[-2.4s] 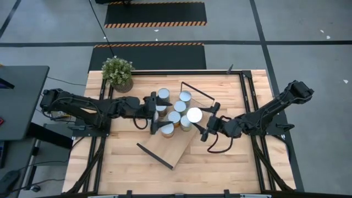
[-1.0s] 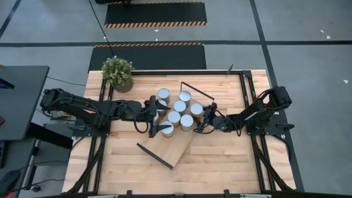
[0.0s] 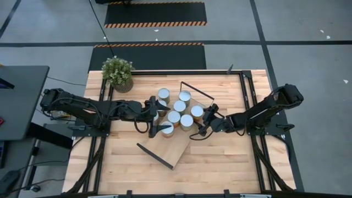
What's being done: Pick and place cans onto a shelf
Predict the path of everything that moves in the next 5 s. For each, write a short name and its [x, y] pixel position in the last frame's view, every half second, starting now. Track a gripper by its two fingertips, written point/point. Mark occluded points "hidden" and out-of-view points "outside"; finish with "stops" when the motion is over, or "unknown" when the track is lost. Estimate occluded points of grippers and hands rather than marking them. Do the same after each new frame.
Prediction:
orange-labelled can: [196, 113] [196, 111] [195, 110] [195, 109] [195, 109] [195, 109] [196, 107] stops
green-labelled can: [186, 123] [186, 123] [186, 123] [186, 123] [186, 123] [187, 121] [188, 116] [190, 114] stops
robot's left gripper: [170, 110]/[171, 126] [170, 110]/[171, 126] [170, 110]/[171, 126] [169, 111]/[170, 127] [169, 111]/[170, 126] [169, 111]/[170, 127] [169, 111]/[170, 127] [168, 112]/[169, 127] [158, 109]/[162, 123] [141, 109]/[146, 121] [144, 112]/[148, 124]
robot's right gripper: [193, 120]/[199, 109] [197, 121]/[203, 110] [197, 117]/[204, 106] [194, 137]/[197, 124] [180, 146]/[184, 132] [175, 140]/[181, 126] [176, 134]/[184, 122] [179, 133]/[186, 120] [187, 138]/[192, 122] [190, 137]/[196, 121] [190, 137]/[196, 122]

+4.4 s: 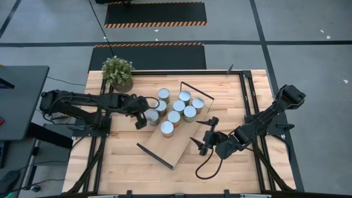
blue and green can: [153, 118] [153, 118] [154, 118] [154, 117] [153, 114] [157, 107] [172, 108] [181, 112] [183, 113] stops
robot's left gripper: [143, 108]/[148, 120] [143, 112]/[148, 124] [151, 113]/[154, 125] [153, 114]/[156, 124] [149, 109]/[152, 120] [154, 100]/[158, 111] [170, 104]/[174, 115] [178, 105]/[182, 117] [179, 106]/[183, 119] [179, 105]/[183, 119] [177, 102]/[180, 119]
robot's right gripper: [190, 137]/[196, 121] [190, 137]/[196, 122] [190, 137]/[196, 122] [190, 136]/[196, 121] [190, 137]/[196, 122] [189, 135]/[195, 119] [187, 126]/[196, 112] [179, 122]/[189, 109] [175, 115]/[184, 103] [175, 115]/[183, 105] [176, 117]/[183, 106]

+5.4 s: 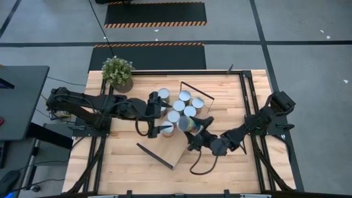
blue and green can: [189, 125] [190, 129] [191, 131] [192, 133] [191, 133] [187, 128] [186, 126] [187, 127] [187, 128] [186, 126] [185, 125]
robot's left gripper: [172, 107]/[172, 125] [172, 106]/[175, 122] [176, 105]/[180, 121] [177, 107]/[179, 123] [172, 113]/[173, 130] [172, 113]/[173, 130] [171, 113]/[172, 130] [170, 115]/[171, 131] [169, 115]/[170, 132] [166, 115]/[168, 132] [163, 115]/[165, 131]
robot's right gripper: [182, 127]/[189, 116] [187, 137]/[191, 123] [182, 131]/[186, 117] [181, 129]/[186, 115] [185, 134]/[190, 122] [179, 129]/[185, 119] [180, 131]/[188, 119] [187, 136]/[196, 123] [191, 139]/[198, 126] [190, 145]/[193, 132] [188, 141]/[191, 128]

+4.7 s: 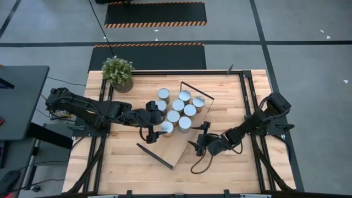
pale-labelled can: [161, 108] [161, 108] [161, 108] [161, 108] [161, 108] [161, 108] [160, 107] [158, 105] [163, 109] [168, 119] [174, 129]
robot's left gripper: [166, 115]/[167, 132] [159, 110]/[162, 125] [151, 104]/[155, 117] [154, 103]/[158, 115] [158, 102]/[161, 114] [159, 103]/[162, 114] [160, 102]/[163, 111] [155, 97]/[158, 107] [163, 102]/[163, 115] [170, 126]/[165, 140] [180, 132]/[174, 145]
robot's right gripper: [188, 141]/[191, 128] [190, 142]/[193, 129] [195, 144]/[198, 130] [194, 143]/[197, 128] [194, 143]/[197, 128] [194, 143]/[197, 128] [194, 143]/[197, 128] [193, 143]/[196, 128] [190, 142]/[193, 127] [180, 139]/[181, 122] [181, 145]/[178, 128]

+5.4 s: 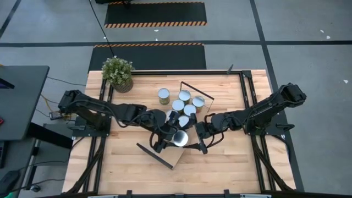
robot's left gripper: [185, 132]/[179, 145] [186, 131]/[180, 144] [186, 128]/[180, 144] [184, 126]/[177, 143] [175, 123]/[168, 141] [175, 117]/[171, 136] [175, 116]/[171, 135] [175, 116]/[171, 135] [175, 117]/[171, 136] [163, 101]/[163, 117] [154, 88]/[157, 101]
robot's right gripper: [182, 147]/[178, 131] [182, 147]/[178, 132] [182, 146]/[178, 131] [182, 146]/[179, 132] [183, 149]/[182, 135] [176, 145]/[182, 133] [176, 144]/[182, 131] [176, 147]/[183, 134] [176, 142]/[184, 129] [177, 148]/[180, 132] [180, 148]/[183, 131]

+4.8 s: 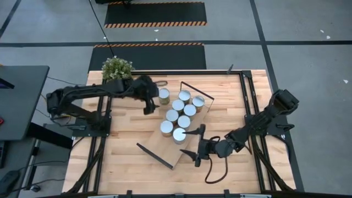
yellow-green can: [164, 96] [164, 96] [164, 96] [165, 97] [167, 100] [168, 102] [171, 105] [172, 103] [172, 104] [172, 105] [172, 109]
robot's left gripper: [158, 92]/[160, 106] [150, 89]/[153, 100] [158, 94]/[160, 105] [165, 93]/[166, 104] [162, 88]/[163, 98] [163, 88]/[161, 99] [171, 98]/[170, 111] [170, 97]/[174, 109] [171, 97]/[174, 109] [170, 97]/[174, 112] [165, 93]/[166, 111]
robot's right gripper: [180, 149]/[182, 132] [179, 145]/[182, 129] [179, 146]/[182, 130] [179, 146]/[182, 130] [180, 134]/[184, 118] [179, 121]/[184, 105] [175, 118]/[181, 103] [167, 111]/[177, 98] [166, 108]/[175, 97] [166, 109]/[174, 98] [168, 112]/[176, 101]

